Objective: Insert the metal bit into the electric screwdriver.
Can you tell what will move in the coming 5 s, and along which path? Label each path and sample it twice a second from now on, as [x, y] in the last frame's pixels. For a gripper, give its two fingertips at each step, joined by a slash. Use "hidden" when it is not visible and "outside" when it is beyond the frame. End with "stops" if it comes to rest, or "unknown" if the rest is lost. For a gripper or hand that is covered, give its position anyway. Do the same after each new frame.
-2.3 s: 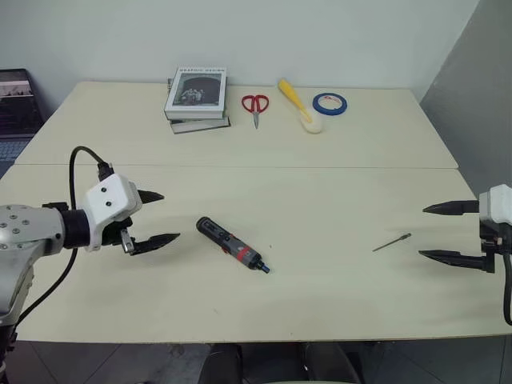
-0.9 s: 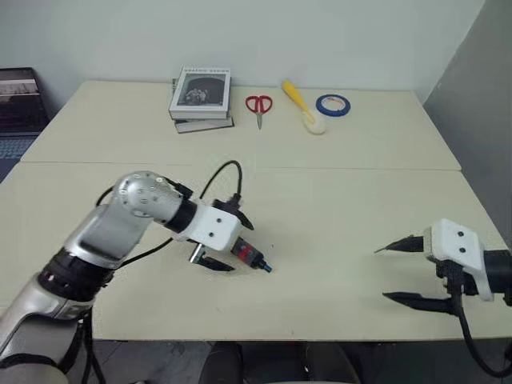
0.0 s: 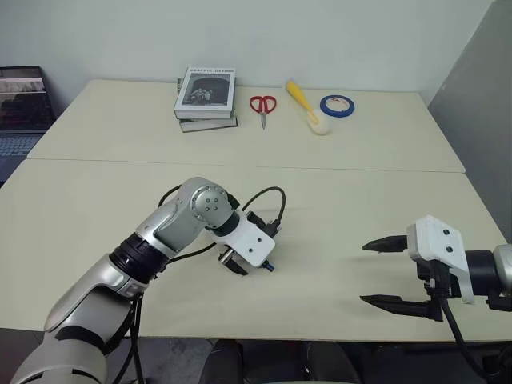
black and red electric screwdriver: [237, 243] [238, 243] [239, 242] [262, 221] [290, 194] [278, 190] [266, 192] [261, 194] [264, 188] [276, 184] [304, 204]
left gripper: [266, 240]/[248, 274] [264, 245]/[251, 270] [262, 250]/[253, 265] [282, 217]/[279, 233] [304, 172]/[314, 190] [285, 166]/[298, 178] [266, 168]/[281, 178] [258, 170]/[274, 181] [261, 163]/[278, 175] [275, 159]/[292, 174] [307, 179]/[322, 199]
right gripper: [362, 247]/[359, 297] [362, 249]/[360, 299] [362, 251]/[361, 302] [367, 241]/[363, 289] [366, 213]/[356, 259] [362, 197]/[349, 243] [356, 190]/[343, 236] [355, 187]/[341, 233] [356, 186]/[343, 232] [364, 193]/[354, 239] [389, 217]/[394, 260]

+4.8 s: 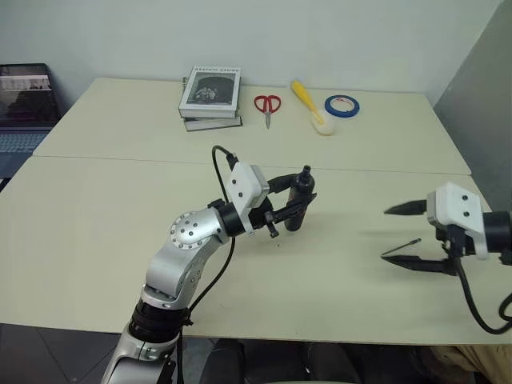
black and red electric screwdriver: [299, 200] [309, 210] [308, 215] [307, 215] [307, 214] [300, 206] [276, 181] [270, 191] [264, 188] [259, 185] [259, 184]
long metal screwdriver bit: [402, 247] [396, 242] [396, 242] [395, 242] [391, 240] [385, 229] [367, 178] [331, 122] [303, 112] [274, 102] [261, 105]
left gripper: [301, 174]/[317, 194] [313, 185]/[327, 205] [312, 191]/[326, 211] [311, 191]/[325, 211] [311, 190]/[324, 210] [303, 182]/[317, 201] [276, 156]/[291, 170] [268, 167]/[284, 179] [262, 165]/[278, 174] [255, 162]/[273, 170] [255, 162]/[272, 169]
right gripper: [384, 212]/[381, 257] [394, 221]/[407, 261] [392, 220]/[408, 253] [390, 224]/[404, 251] [390, 231]/[397, 244] [388, 225]/[389, 229] [369, 180]/[368, 183] [330, 133]/[326, 137] [302, 124]/[298, 128] [274, 114]/[270, 118] [261, 116]/[258, 120]

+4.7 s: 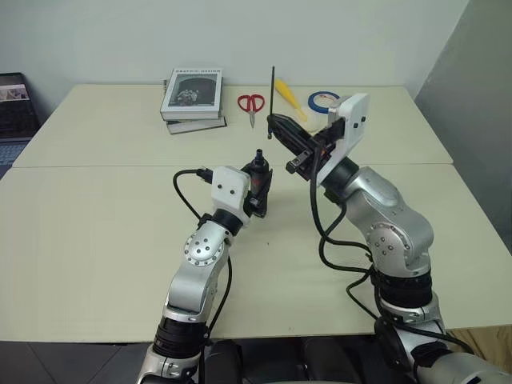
long metal screwdriver bit: [271, 103] [254, 106] [256, 109] [255, 116] [257, 118] [257, 121] [256, 120] [254, 119] [257, 123] stops
right gripper: [270, 115]/[267, 118] [255, 117]/[252, 121] [256, 119]/[253, 122] [256, 125]/[252, 128] [258, 126]/[254, 130] [258, 128]/[255, 131] [257, 128]/[254, 131] [256, 128]/[252, 131] [259, 132]/[255, 134] [265, 131]/[249, 139] [283, 127]/[255, 143]

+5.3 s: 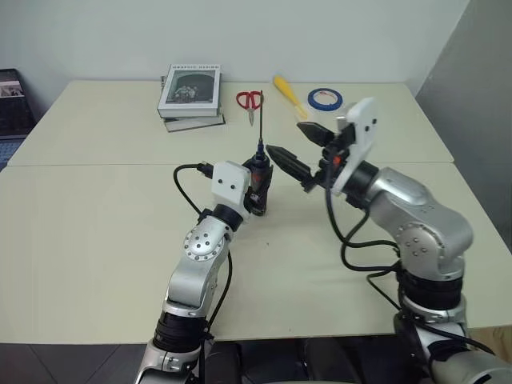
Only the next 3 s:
black and red electric screwdriver: [259, 181] [251, 142] [244, 187] [249, 194] stops
long metal screwdriver bit: [261, 121] [283, 83] [302, 178] [306, 201] [305, 211] stops
left gripper: [256, 158]/[273, 166] [256, 118]/[270, 135] [262, 178]/[265, 194] [265, 174]/[262, 197] [263, 160]/[256, 191] [203, 177]/[212, 212] [162, 209]/[180, 240]
right gripper: [297, 124]/[266, 146] [333, 168]/[315, 206] [365, 188]/[354, 233] [368, 188]/[356, 232] [371, 187]/[360, 230] [387, 186]/[375, 226] [398, 189]/[387, 230]

